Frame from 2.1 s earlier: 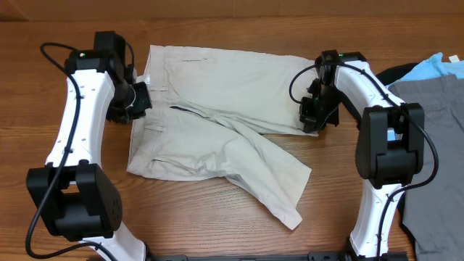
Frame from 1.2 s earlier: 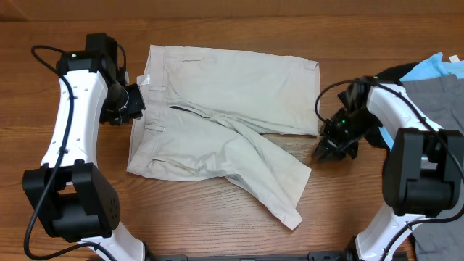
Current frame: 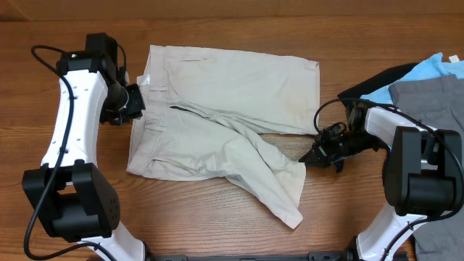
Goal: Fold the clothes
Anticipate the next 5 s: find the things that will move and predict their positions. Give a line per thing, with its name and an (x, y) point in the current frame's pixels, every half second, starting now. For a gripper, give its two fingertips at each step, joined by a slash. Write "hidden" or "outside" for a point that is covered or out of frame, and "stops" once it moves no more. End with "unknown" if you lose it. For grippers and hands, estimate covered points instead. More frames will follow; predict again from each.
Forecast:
beige shorts: (224, 118) (231, 121) (239, 117) (239, 117) (239, 117) (239, 117) (239, 117) (239, 117) (239, 119) (237, 122) (236, 125)
robot's left gripper: (130, 120)/(139, 117) (132, 116)/(138, 114) (118, 113)/(122, 111) (100, 119)/(108, 115) (118, 144)/(137, 134) (144, 156)/(156, 147) (147, 159)/(159, 151) (160, 160)/(160, 160) (156, 173)/(156, 173) (148, 186)/(148, 186) (147, 203)/(154, 198)
robot's right gripper: (300, 163)/(301, 163) (319, 137)/(319, 137) (329, 119)/(342, 127) (340, 93)/(356, 102) (297, 98)/(332, 107) (295, 83)/(329, 92) stops

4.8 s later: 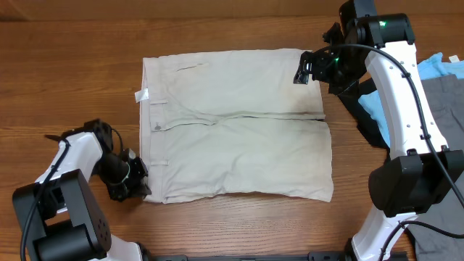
beige shorts: (236, 125) (236, 126) (236, 127) (235, 126) (231, 122) (224, 115) (224, 115) (224, 115) (224, 115) (224, 115) (233, 115)
robot's left gripper: (149, 193)/(149, 193) (134, 184)/(145, 175) (135, 108)/(135, 108) (151, 107)/(151, 107) (150, 95)/(150, 95) (154, 84)/(154, 84) (163, 70)/(163, 70) (179, 126)/(179, 126) (177, 151)/(178, 151) (174, 158)/(177, 157) (174, 166)/(174, 166)
robot's right gripper: (295, 82)/(328, 91) (295, 82)/(328, 91) (295, 82)/(329, 91) (295, 82)/(329, 91) (295, 82)/(329, 91) (295, 82)/(329, 91) (295, 82)/(328, 91) (302, 109)/(302, 109) (292, 133)/(292, 133) (302, 137)/(302, 137) (325, 132)/(325, 132)

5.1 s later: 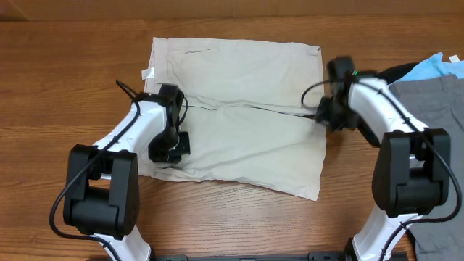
robot's left gripper: (176, 160)/(176, 160) (186, 107)/(186, 107) (185, 124)/(185, 124) (182, 123)/(182, 123) (180, 111)/(180, 111) (175, 106)/(175, 106) (189, 149)/(189, 149) (190, 164)/(190, 164) (189, 164)/(189, 164) (180, 147)/(180, 147) (169, 140)/(173, 138)
robot's right gripper: (331, 124)/(331, 124) (296, 90)/(296, 90) (256, 111)/(256, 111) (273, 119)/(273, 119) (288, 119)/(288, 119) (265, 127)/(265, 127) (250, 174)/(250, 174) (261, 193)/(261, 193) (279, 196)/(280, 196) (319, 190)/(319, 190) (312, 185)/(334, 199)

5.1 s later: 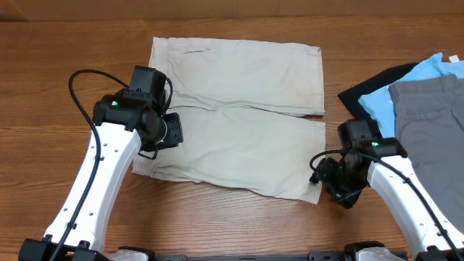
beige shorts: (235, 116) (235, 116) (235, 116) (235, 116) (235, 116) (235, 116) (234, 120) (234, 120) (229, 113) (224, 104) (220, 100)
robot's left gripper: (166, 140)/(174, 138) (155, 144)/(167, 140) (153, 145)/(169, 140) (138, 152)/(155, 145) (129, 173)/(145, 162) (138, 181)/(154, 165) (150, 180)/(150, 179) (149, 187)/(149, 187) (135, 169)/(135, 169) (126, 132)/(126, 132) (126, 102)/(127, 102)
robot's right gripper: (310, 185)/(330, 200) (306, 190)/(322, 206) (302, 188)/(317, 205) (303, 194)/(305, 196) (303, 194)/(304, 195) (303, 194)/(304, 195) (306, 197)/(307, 198) (319, 186)/(320, 187) (327, 151)/(328, 152) (322, 102)/(323, 102) (314, 69)/(315, 70)

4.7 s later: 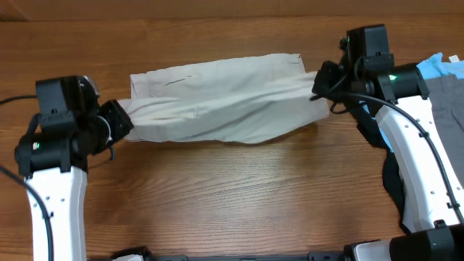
robot's left gripper: (125, 119)/(125, 118) (126, 90)/(126, 90) (137, 81)/(138, 81) (132, 81)/(147, 71) (148, 63)/(148, 63) (160, 81)/(160, 81) (161, 77)/(162, 77) (163, 50)/(163, 50) (161, 58)/(161, 58) (160, 66)/(160, 66) (128, 62)/(143, 56)
robot's right gripper: (318, 83)/(319, 84) (308, 73)/(309, 73) (301, 63)/(301, 63) (281, 53)/(303, 61) (293, 59)/(293, 59) (291, 104)/(291, 104) (296, 124)/(296, 124) (303, 78)/(303, 78) (292, 70)/(292, 70) (292, 64)/(294, 64) (292, 54)/(300, 55)

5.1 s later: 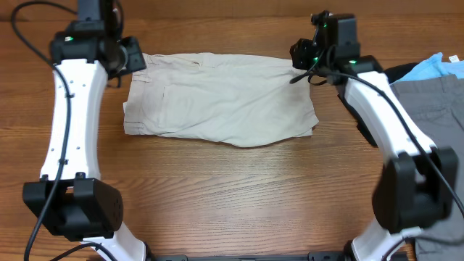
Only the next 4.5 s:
robot's left gripper: (116, 71)/(138, 63) (123, 104)/(151, 94) (122, 104)/(148, 94) (124, 101)/(150, 91) (129, 105)/(151, 98) (141, 102)/(141, 102) (140, 98)/(141, 98) (148, 72)/(149, 72) (152, 72)/(153, 72) (154, 65)/(155, 65)
robot's right gripper: (289, 51)/(297, 52) (235, 80)/(247, 80) (221, 89)/(229, 88) (209, 100)/(217, 99) (208, 101)/(216, 100) (208, 101)/(216, 100) (211, 122)/(216, 123) (219, 131)/(221, 131) (225, 123)/(225, 123) (213, 127)/(213, 127)

